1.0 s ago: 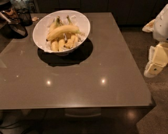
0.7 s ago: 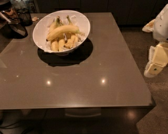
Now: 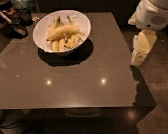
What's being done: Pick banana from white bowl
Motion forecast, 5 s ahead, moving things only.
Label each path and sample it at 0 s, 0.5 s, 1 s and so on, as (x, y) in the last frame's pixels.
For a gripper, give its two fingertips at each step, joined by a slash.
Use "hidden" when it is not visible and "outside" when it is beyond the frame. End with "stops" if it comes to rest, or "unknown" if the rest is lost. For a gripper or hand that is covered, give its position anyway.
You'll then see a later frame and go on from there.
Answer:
robot gripper: (135, 64)/(134, 57) (127, 58)/(126, 51) (122, 55)/(122, 48) (110, 45)/(110, 39) (97, 35)/(97, 29) (95, 33)/(94, 27) (88, 27)/(88, 21) (82, 23)/(82, 17) (77, 24)/(76, 18) (73, 26)/(72, 19) (70, 29)/(69, 22)

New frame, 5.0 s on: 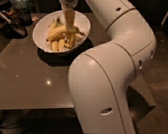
yellow banana: (64, 31) (64, 31) (64, 31) (64, 31) (64, 31) (64, 31) (65, 32) (66, 31) (69, 27) (69, 28) (68, 30)
robot gripper: (70, 29)/(69, 22) (69, 33)/(68, 25) (70, 35)/(68, 27) (70, 37)/(69, 28) (71, 38)/(69, 29) (70, 38)/(69, 30) (70, 37)/(69, 29) (70, 35)/(70, 28) (73, 31)/(73, 25) (72, 32)/(72, 25) (72, 34)/(71, 27)

